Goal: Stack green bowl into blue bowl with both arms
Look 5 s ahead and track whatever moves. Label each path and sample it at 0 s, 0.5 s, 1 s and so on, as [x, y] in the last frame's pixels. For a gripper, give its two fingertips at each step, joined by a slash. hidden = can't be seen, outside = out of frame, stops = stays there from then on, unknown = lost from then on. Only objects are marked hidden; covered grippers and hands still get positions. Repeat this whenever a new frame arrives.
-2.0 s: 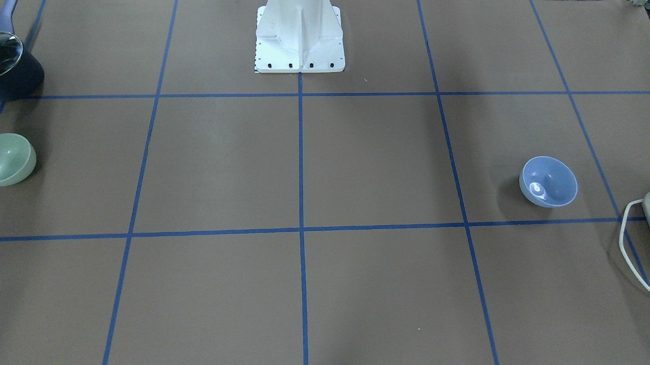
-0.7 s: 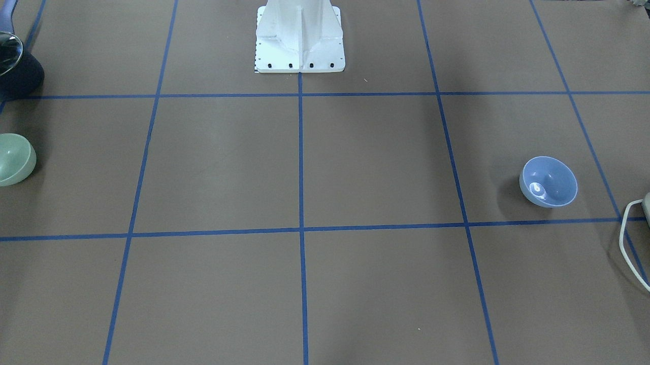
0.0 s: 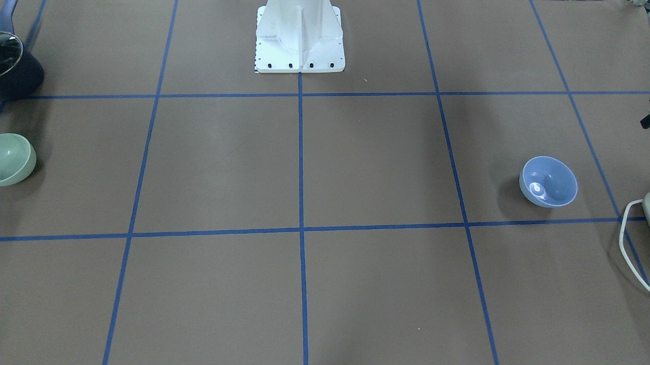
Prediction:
blue bowl: [548, 181] [548, 181] [548, 181] [548, 181] [548, 181] [548, 181] [548, 181] [545, 182] [533, 185] [520, 189] [462, 185]
robot's left gripper: outside/[638, 135] [643, 165]/[606, 153] [616, 179]/[581, 168] [600, 189]/[566, 178] [593, 197]/[558, 186] [591, 200]/[558, 189] [583, 200]/[558, 192] [575, 200]/[560, 195] [567, 198]/[566, 198] [549, 200]/[547, 199] [490, 194]/[489, 194]

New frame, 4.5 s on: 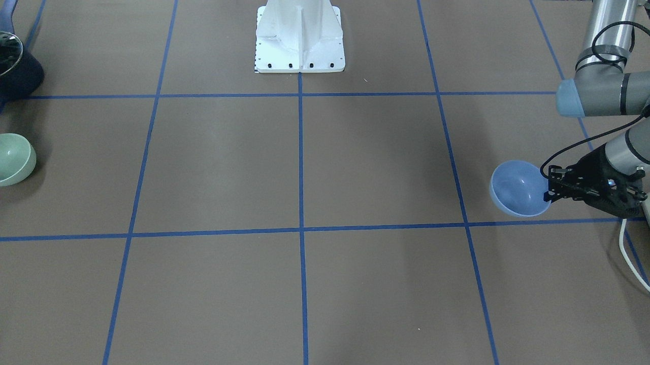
blue bowl: [520, 189] [461, 185] [402, 181] [353, 174] [326, 167] [318, 165] [308, 163] stops
robot's left gripper: [548, 200]/[547, 199] [489, 194]/[487, 194] [416, 186]/[414, 186] [371, 175]/[369, 175] [353, 169]/[351, 169] [341, 165]/[340, 165] [331, 163]/[330, 163] [329, 163]/[328, 163] [340, 162]/[319, 161] [351, 156]/[316, 154] [392, 153]/[356, 148]

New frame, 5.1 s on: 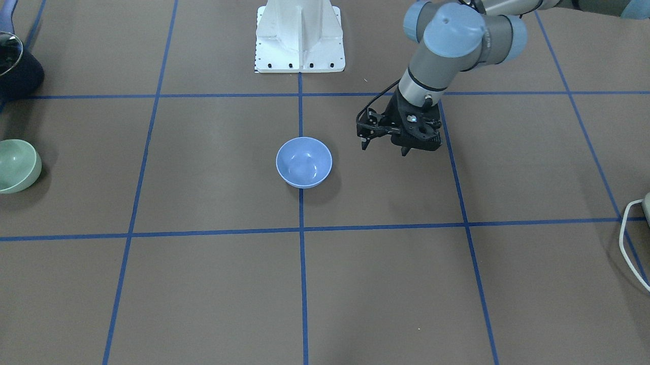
green bowl: [11, 166] [27, 169] [42, 172] [91, 169] [179, 159] [224, 148] [257, 137] [279, 135] [290, 143] [297, 152] [299, 154]
robot's left gripper: [401, 155]/[365, 149] [482, 169]/[444, 159] [546, 175]/[508, 163] [611, 181]/[571, 168] outside/[623, 174] outside/[640, 173] outside outside outside stops
robot's right gripper: outside outside [23, 178]/[21, 178] [98, 169]/[96, 169] [161, 163]/[159, 163] [207, 148]/[205, 148] [236, 135]/[234, 135] [253, 136]/[251, 136] [268, 145]/[266, 145] [270, 153]/[268, 153] [278, 158]/[276, 158]

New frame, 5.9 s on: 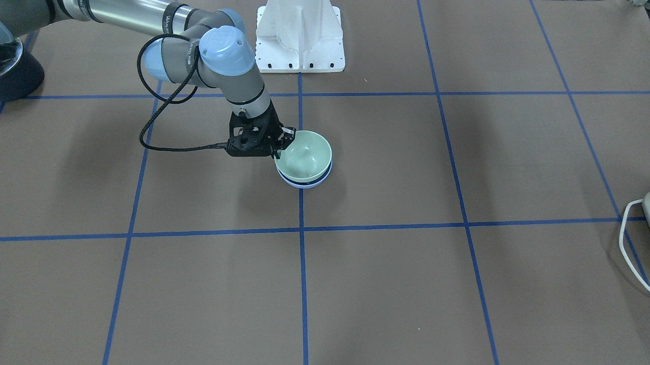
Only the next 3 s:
robot's right gripper: [276, 158]/[275, 158] [278, 157]/[275, 157] [287, 157]/[263, 158] [270, 179]/[231, 180] [170, 211]/[124, 218] [56, 221]/[5, 232] outside

